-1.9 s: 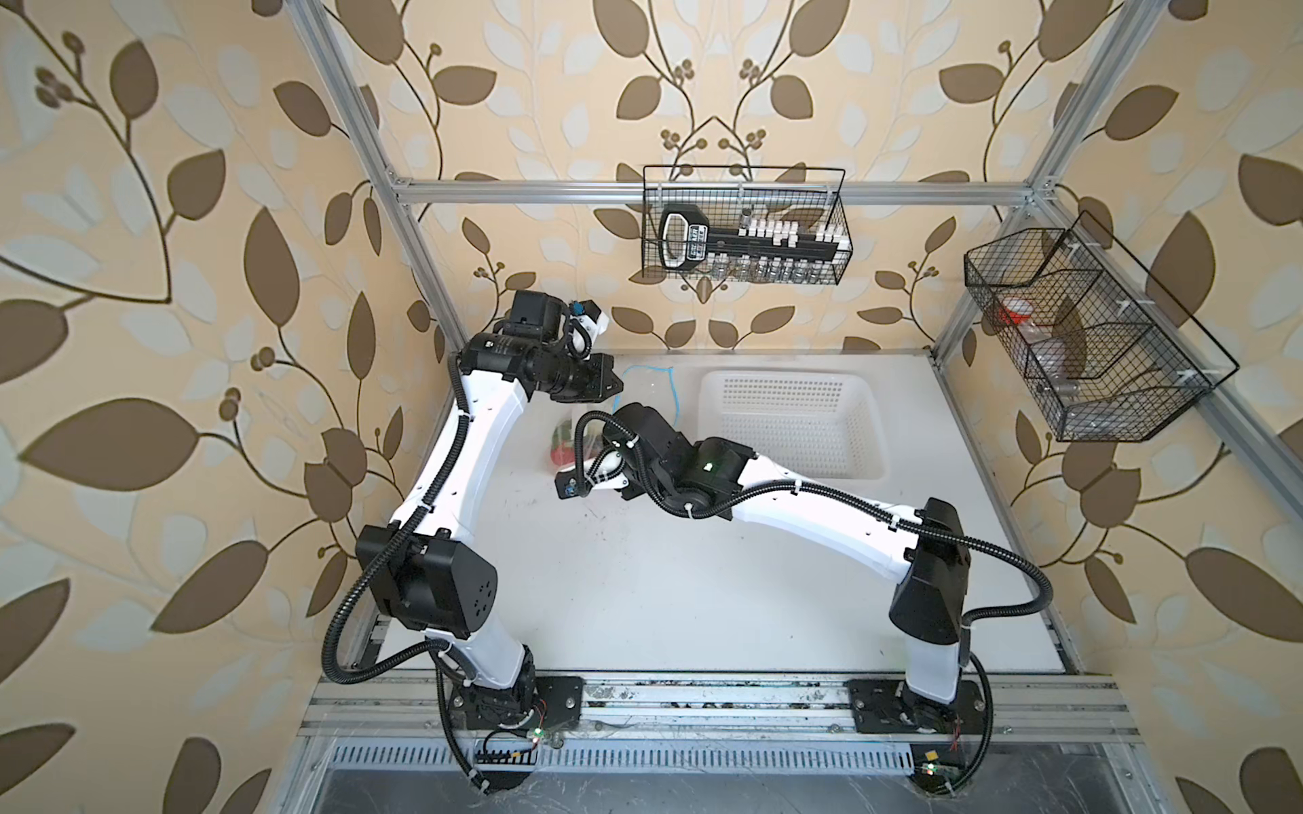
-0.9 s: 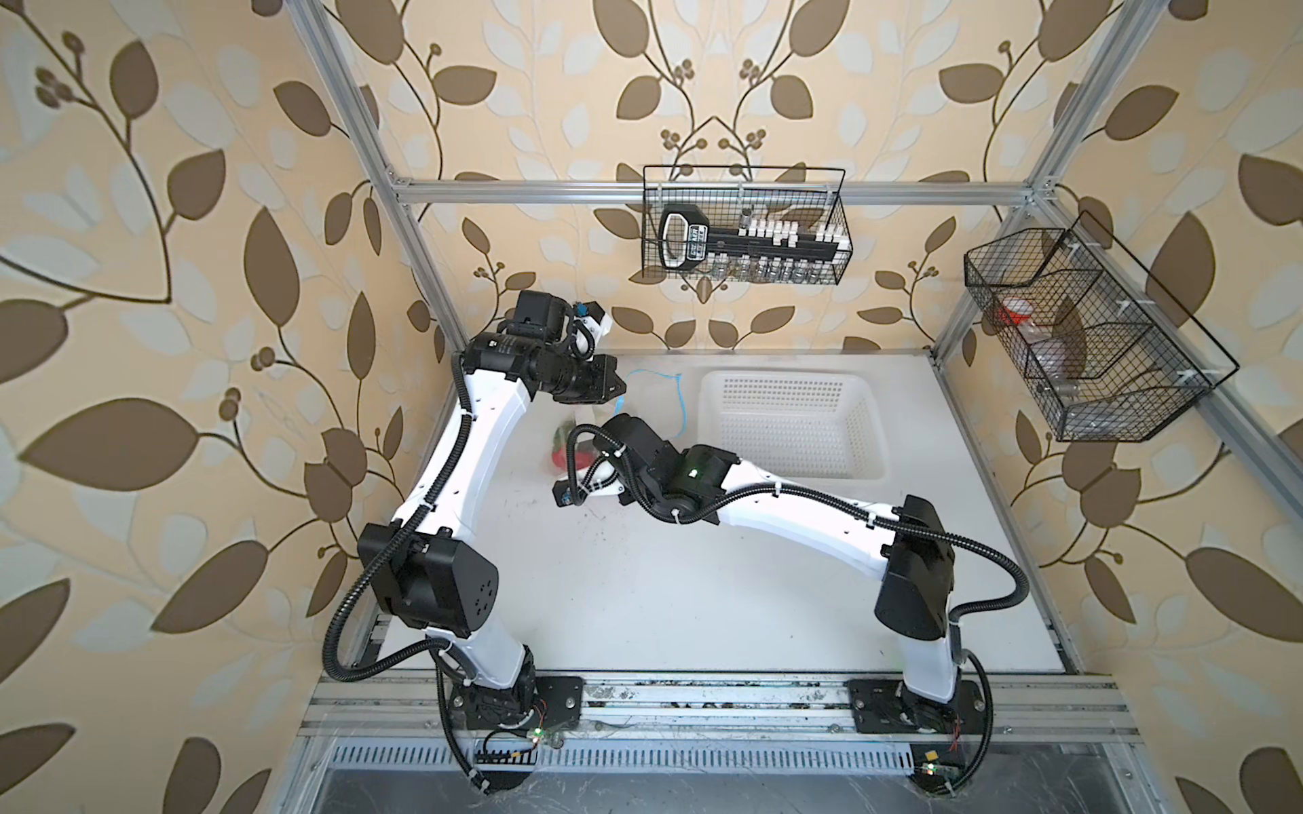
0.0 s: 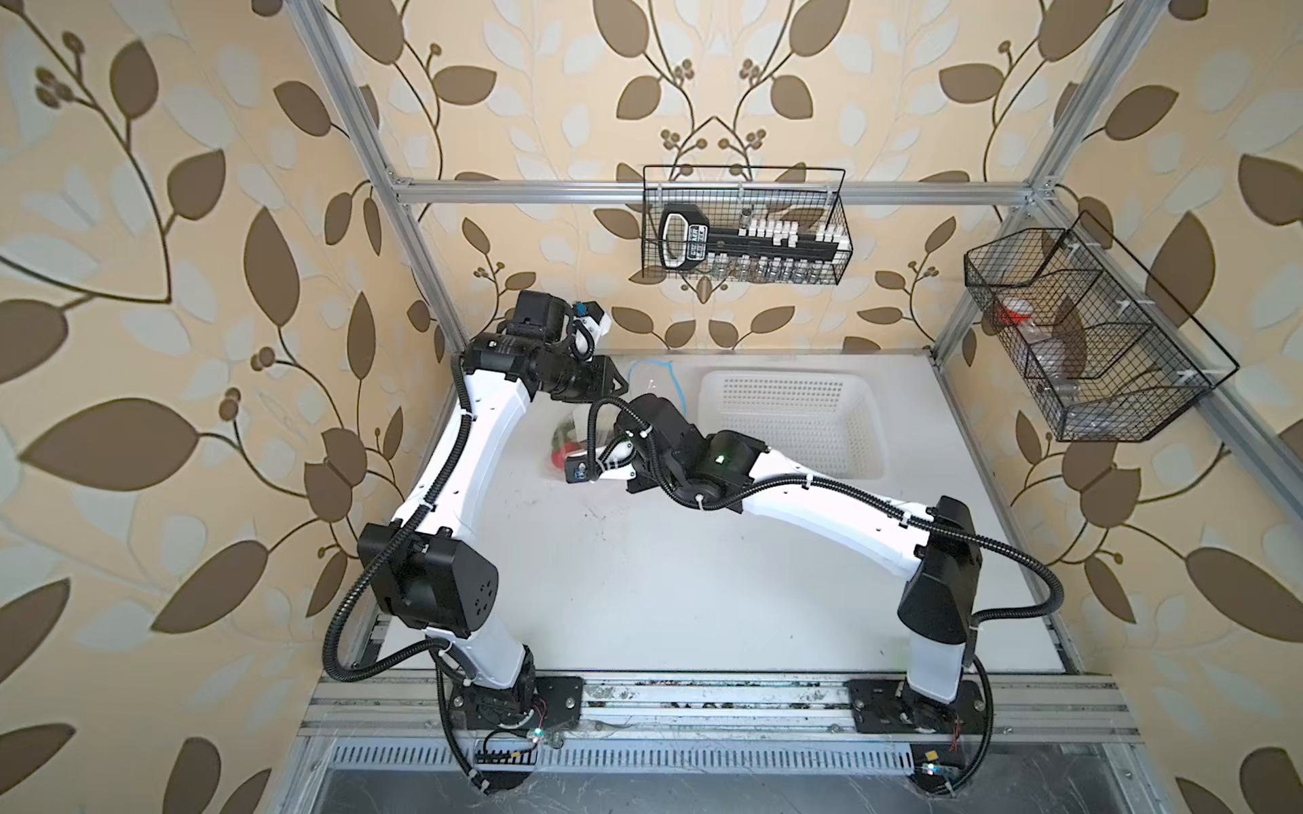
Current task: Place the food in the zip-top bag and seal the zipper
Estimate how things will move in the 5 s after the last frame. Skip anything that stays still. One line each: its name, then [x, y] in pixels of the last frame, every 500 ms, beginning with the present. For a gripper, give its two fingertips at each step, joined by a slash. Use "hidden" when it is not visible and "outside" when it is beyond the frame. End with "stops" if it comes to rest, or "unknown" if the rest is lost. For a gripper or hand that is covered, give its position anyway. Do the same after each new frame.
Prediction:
robot's left gripper: [614, 388]/[627, 388] [576, 386]/[624, 391] [545, 414]/[589, 432] [580, 430]/[609, 459] [599, 424]/[626, 453] [607, 423]/[623, 438] [618, 426]/[619, 426] stops
robot's right gripper: [615, 443]/[615, 442] [618, 433]/[618, 431] [618, 420]/[619, 419] [618, 420]/[618, 418] [612, 421]/[613, 419] [610, 424]/[610, 422] [613, 421]/[613, 420] [626, 414]/[634, 389] [633, 438]/[636, 419] [627, 432]/[629, 412] [626, 429]/[628, 412]

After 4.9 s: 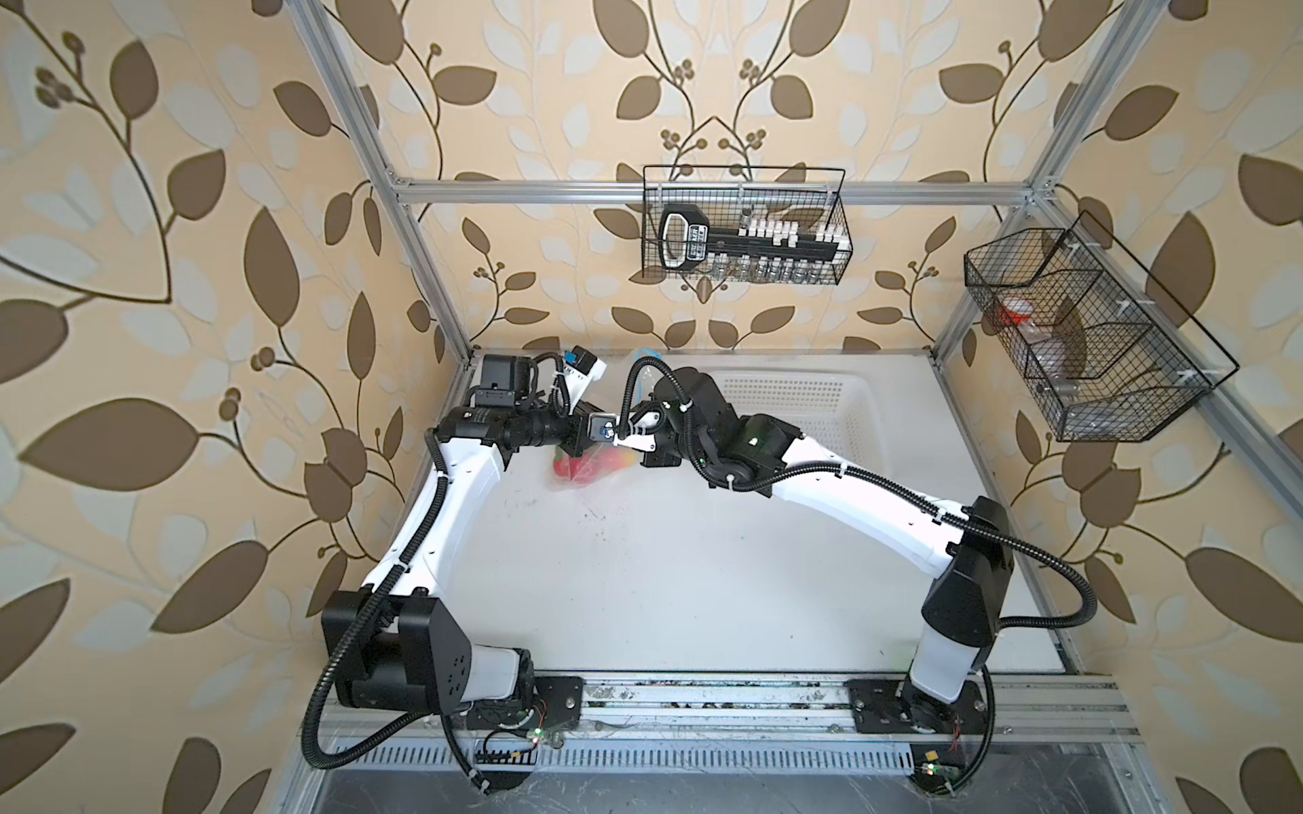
robot's left gripper: [620, 423]/[620, 424] [621, 423]/[621, 423] [621, 422]/[622, 423] [621, 421]/[621, 421] [618, 420]/[618, 420] [614, 415]/[615, 415] [608, 404]/[609, 405] [599, 395]/[600, 395] [587, 387]/[588, 388] [572, 378]/[572, 378] [551, 364]/[552, 364]
robot's right gripper: [626, 428]/[628, 413] [623, 424]/[625, 410] [623, 425]/[625, 407] [624, 419]/[625, 411] [623, 412]/[624, 408] [622, 404]/[622, 400] [624, 394]/[625, 391] [640, 385]/[641, 382] [650, 384]/[650, 381] [661, 384]/[662, 382] [679, 374]/[680, 372]

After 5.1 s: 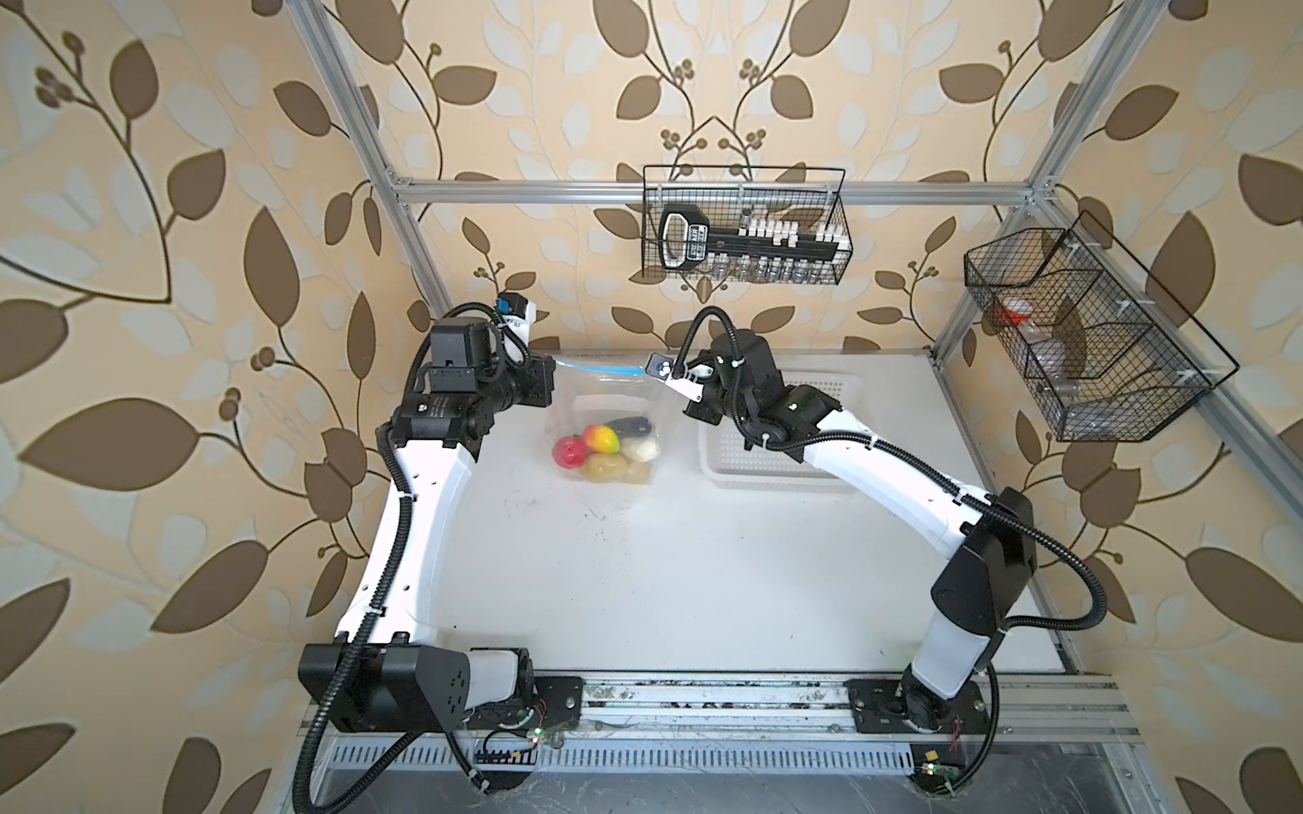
clear zip-top bag of food: [607, 423] [609, 421] [600, 416] [607, 417] [612, 435] [617, 468] [617, 499] [617, 486] [610, 461] stops
robot's left gripper: [549, 364]/[550, 364] [545, 363]/[546, 363] [541, 352]/[542, 352] [538, 352]/[539, 352] [536, 371]/[537, 371] [538, 406]/[539, 406] [543, 445]/[544, 445] [552, 420]/[553, 419] [555, 390]/[556, 390] [555, 395]/[556, 395] [555, 395]/[569, 386]
robot's right gripper: [681, 375]/[682, 372] [692, 375]/[693, 373] [691, 379]/[693, 377] [694, 372]/[696, 369] [692, 388]/[694, 386] [694, 419]/[696, 416] [689, 441]/[691, 438] [689, 421]/[691, 419] [666, 382]/[668, 380] [641, 402]/[671, 366] [679, 381]/[716, 355]

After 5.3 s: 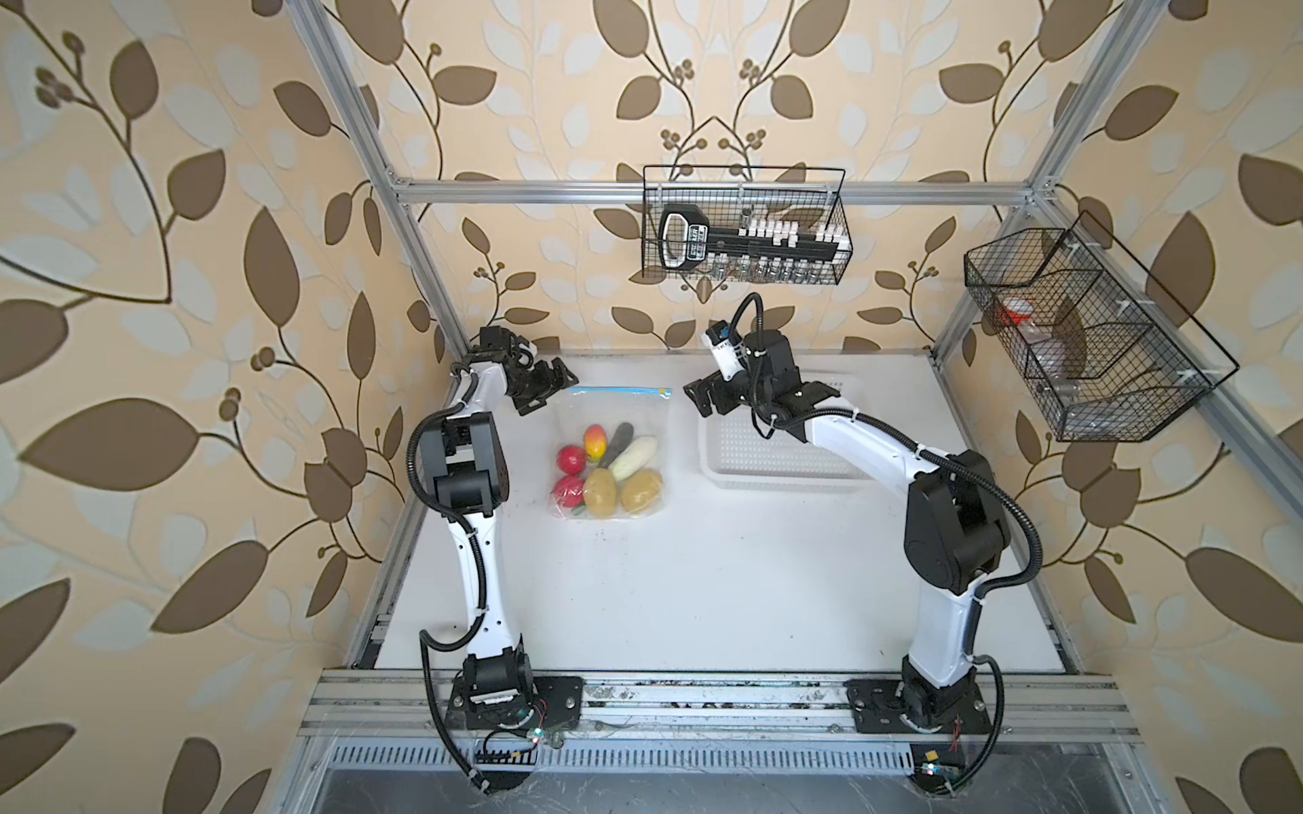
robot's left gripper: [546, 400]/[576, 379] [522, 404]/[554, 382] [507, 436]/[540, 412] [487, 450]/[528, 430] [469, 493]/[511, 466] [484, 493]/[528, 471] [509, 483]/[557, 473] stops
robot's right gripper: [687, 389]/[725, 366] [738, 388]/[779, 381] [774, 395]/[817, 392] [819, 416]/[866, 420] [836, 441]/[885, 451] [865, 440]/[918, 456] [887, 460]/[943, 479] [886, 462]/[940, 481] [882, 462]/[936, 479] [866, 459]/[921, 470] [863, 461]/[916, 468]

